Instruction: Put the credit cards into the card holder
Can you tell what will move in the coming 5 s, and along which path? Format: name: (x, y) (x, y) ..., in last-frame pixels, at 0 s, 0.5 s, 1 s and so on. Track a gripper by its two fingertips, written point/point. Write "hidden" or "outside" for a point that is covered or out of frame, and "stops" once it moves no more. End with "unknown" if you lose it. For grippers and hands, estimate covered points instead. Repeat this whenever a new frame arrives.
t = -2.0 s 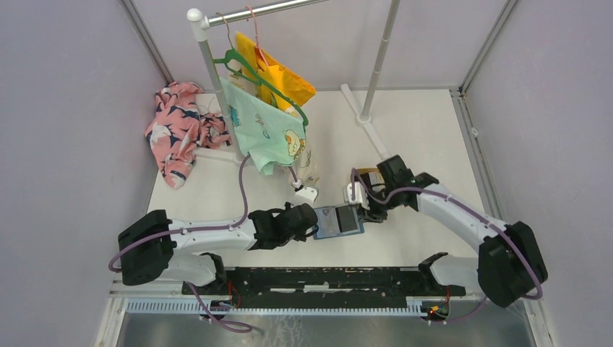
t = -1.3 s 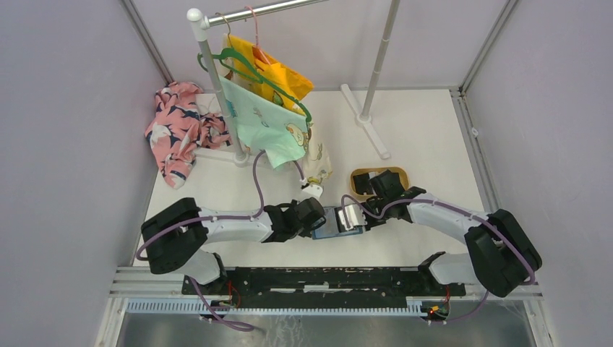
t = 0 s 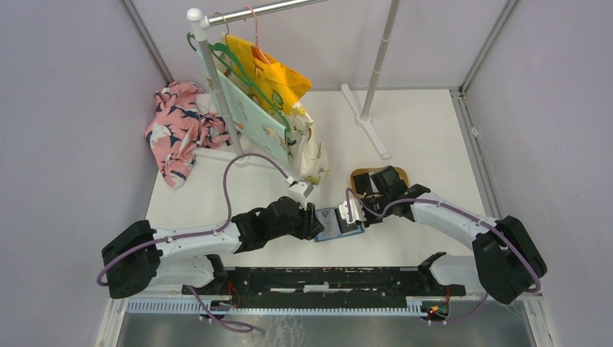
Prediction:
robot's right gripper: (354, 221)/(352, 217) (346, 227)/(345, 224) (344, 226)/(344, 224) (335, 226)/(335, 224) (333, 225)/(333, 223) (336, 223)/(336, 221) stops

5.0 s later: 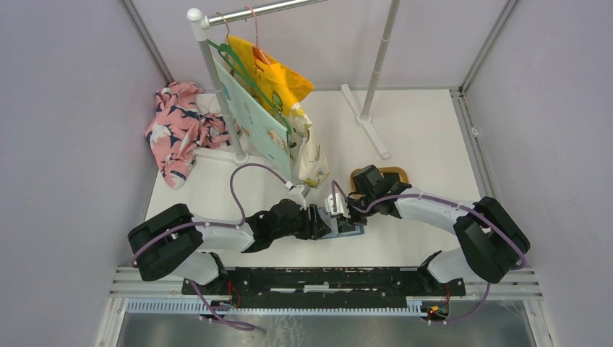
blue card holder: (338, 222) (342, 221) (347, 221) stops
robot's left gripper: (319, 228)/(330, 229) (326, 226)/(336, 226) (334, 225)/(342, 225) (344, 223)/(351, 222) (336, 223)/(345, 223) (326, 226)/(336, 226) (323, 225)/(333, 226) (323, 223)/(333, 223) (326, 222)/(334, 222) (329, 220)/(338, 220) (329, 217)/(338, 217)
robot's right gripper: (339, 225)/(338, 222) (339, 224)/(338, 221) (343, 212)/(343, 209) (350, 201)/(350, 196) (348, 218)/(348, 216) (343, 223)/(343, 222) stops

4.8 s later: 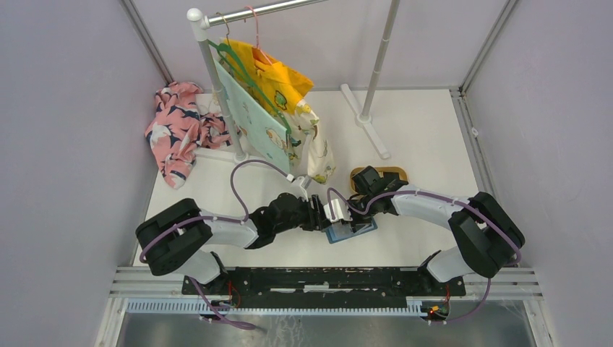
robot's left gripper: (328, 218)/(337, 219) (327, 217)/(336, 217) (326, 216)/(336, 216) (330, 216)/(340, 216) (333, 215)/(339, 215) (335, 217)/(341, 217) (341, 216)/(347, 216) (348, 216)/(354, 216) (353, 217)/(359, 217) (359, 220)/(366, 221) (363, 221)/(371, 223)
robot's right gripper: (346, 224)/(345, 222) (346, 224)/(345, 222) (346, 224)/(345, 222) (346, 224)/(345, 222) (346, 224)/(345, 222) (348, 225)/(347, 221) (351, 220)/(351, 216) (359, 205)/(359, 201) (361, 198)/(361, 193) (367, 191)/(368, 185) (374, 190)/(383, 163)

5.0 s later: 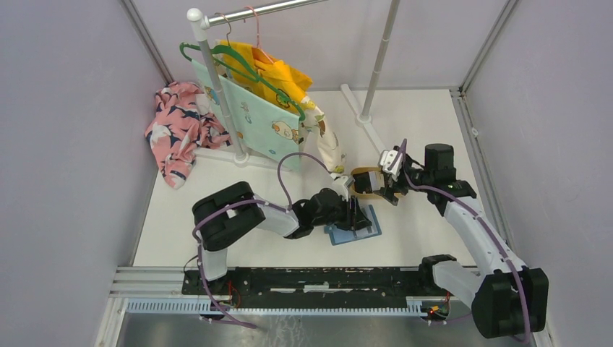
robot's left gripper: (363, 221)/(371, 223) (356, 213)/(363, 219) (321, 208)/(341, 221) (323, 206)/(338, 210) (332, 196)/(344, 199) (333, 193)/(345, 195) (333, 191)/(345, 193) (338, 190)/(350, 192) stops
robot's right gripper: (374, 190)/(382, 163) (375, 171)/(390, 149) (367, 176)/(380, 170) (365, 177)/(378, 174) (362, 177)/(374, 177) (361, 178)/(372, 179) (368, 175)/(381, 174) (361, 177)/(372, 178) (358, 174)/(365, 175) (357, 177)/(360, 178) (356, 183)/(362, 184)

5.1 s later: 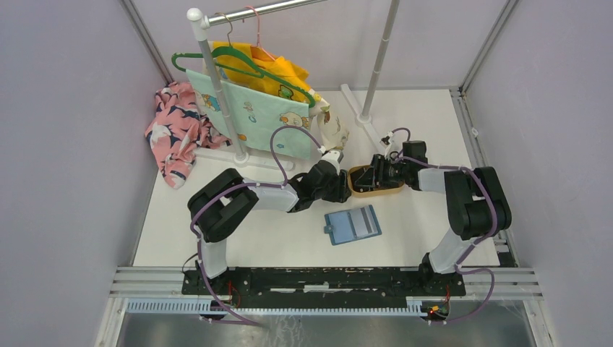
gold credit card: (374, 179) (374, 179) (374, 179) (374, 179) (374, 179) (374, 179) (374, 178) (374, 177) (380, 171) (365, 182) (351, 196)
robot's left gripper: (340, 191)/(350, 193) (334, 195)/(345, 198) (329, 196)/(340, 198) (328, 197)/(339, 200) (327, 199)/(338, 202) (327, 200)/(337, 202) (326, 199)/(337, 202) (327, 198)/(337, 201) (319, 193)/(336, 200) (329, 193)/(341, 204) (337, 195)/(343, 201)
robot's right gripper: (356, 183)/(361, 184) (358, 181)/(363, 182) (363, 179)/(367, 180) (354, 182)/(359, 182) (357, 181)/(361, 181) (362, 177)/(365, 178) (366, 176)/(368, 177) (373, 176)/(373, 176) (386, 167)/(386, 167) (366, 181)/(366, 181) (350, 197)/(350, 197)

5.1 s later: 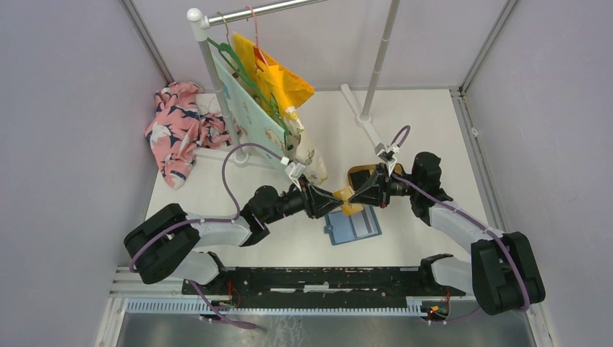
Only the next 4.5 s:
gold credit card: (348, 200) (346, 201) (345, 209) (343, 218) (342, 226) (339, 223) stops
robot's left gripper: (339, 196)/(343, 200) (339, 200)/(339, 200) (330, 219)/(330, 219) stops
robot's right gripper: (349, 199)/(349, 199) (348, 204)/(347, 194) (371, 224)/(367, 205) (380, 227)/(376, 211) (378, 231)/(372, 217) stops

